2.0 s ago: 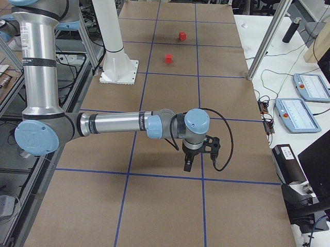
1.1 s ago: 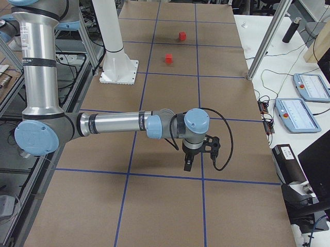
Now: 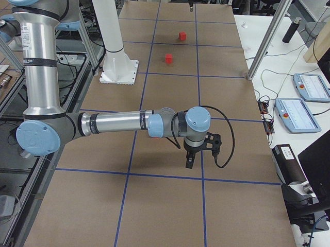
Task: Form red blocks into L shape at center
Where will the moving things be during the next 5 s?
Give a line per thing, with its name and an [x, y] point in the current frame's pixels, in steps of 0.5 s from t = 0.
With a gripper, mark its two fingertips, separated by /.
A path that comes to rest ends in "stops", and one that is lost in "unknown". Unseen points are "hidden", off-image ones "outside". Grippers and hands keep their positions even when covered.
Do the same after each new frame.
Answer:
red block: [169, 59] [169, 59] [169, 59] [169, 59] [169, 59] [169, 58] [171, 57] [172, 55] [180, 59] [188, 64] [189, 67]
robot's left gripper: [190, 8]/[190, 12] [177, 32]/[177, 36] [170, 46]/[171, 52] [170, 50]/[170, 56] [169, 52]/[170, 58] [168, 54]/[168, 61] [168, 57]/[168, 63] [171, 55]/[171, 58] [179, 56]/[180, 60] [188, 63]/[189, 67] [190, 68]/[191, 72]
robot's right gripper: [192, 147]/[189, 164] [191, 143]/[189, 160] [190, 138]/[189, 154] [190, 134]/[190, 151] stops

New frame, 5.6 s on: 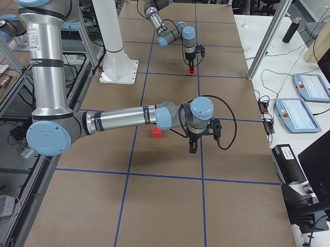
red block: [157, 132] [157, 132] [157, 132] [157, 132] [157, 132] [157, 132] [157, 132] [157, 132] [157, 132] [157, 132] [164, 122]
robot's left gripper: [191, 69]/[191, 73] [190, 69]/[191, 73] [190, 67]/[190, 74] [196, 55]/[197, 62] [204, 34]/[205, 40] [205, 26]/[206, 32] stops
robot's right gripper: [192, 133]/[192, 149] [193, 132]/[193, 148] [195, 130]/[195, 147] [203, 122]/[205, 138] [196, 112]/[199, 126] [184, 110]/[185, 123] [171, 119]/[172, 132] [166, 121]/[166, 134] [160, 123]/[161, 135] [157, 125]/[157, 136] [156, 129]/[156, 136]

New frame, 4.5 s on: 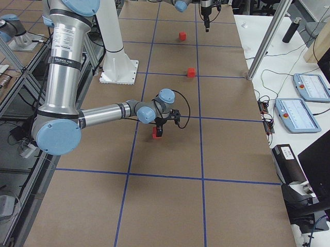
red block: [157, 132] [163, 123] [169, 113] [177, 94] [182, 73] [179, 66] [180, 66] [181, 67] [183, 68] [185, 70] [185, 70]
robot's right gripper: [157, 125]/[158, 136] [156, 129]/[156, 136] [163, 118]/[162, 125] [180, 86]/[181, 92] [180, 70]/[182, 75] [176, 62]/[177, 66] [177, 62]/[177, 66] [180, 66]/[181, 70] [182, 67]/[182, 71] [183, 67]/[184, 72] [184, 68]/[184, 73]

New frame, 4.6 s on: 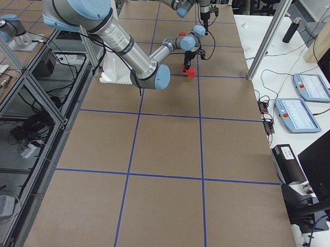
robot's left gripper: [205, 29]/[205, 35] [205, 29]/[205, 35] [205, 29]/[205, 35] [205, 29]/[205, 35] [205, 29]/[205, 35] [205, 29]/[205, 35] [205, 29]/[205, 35] [197, 25]/[197, 30] [189, 20]/[191, 26] stops
robot's right gripper: [184, 68]/[184, 72] [184, 68]/[185, 73] [184, 68]/[185, 73] [184, 68]/[185, 73] [184, 68]/[185, 73] [185, 66]/[185, 73] [187, 62]/[188, 70] [197, 59]/[197, 68] [209, 72]/[210, 82] [214, 78]/[216, 89] [214, 78]/[216, 89]

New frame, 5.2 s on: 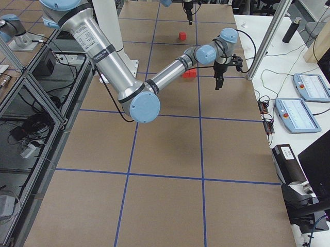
robot's left gripper: [188, 20]/[189, 25] [185, 20]/[187, 25] [183, 25]/[186, 30] [184, 29]/[186, 34] [183, 30]/[185, 36] [184, 32]/[186, 37] [182, 33]/[184, 38] [180, 33]/[182, 38] [181, 32]/[183, 37] stops

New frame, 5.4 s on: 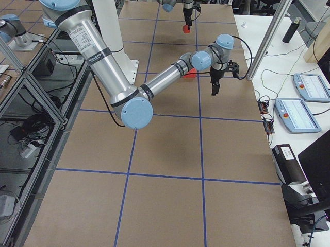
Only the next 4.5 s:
red block: [186, 29] [191, 28] [195, 28] hidden hidden hidden hidden hidden hidden hidden
robot's left gripper: [186, 27]/[188, 30] [190, 24]/[193, 26] [193, 28]/[197, 31] [188, 45]/[194, 47] [192, 59]/[198, 60] [192, 62]/[199, 62] [192, 63]/[199, 63] [191, 64]/[197, 63] stops

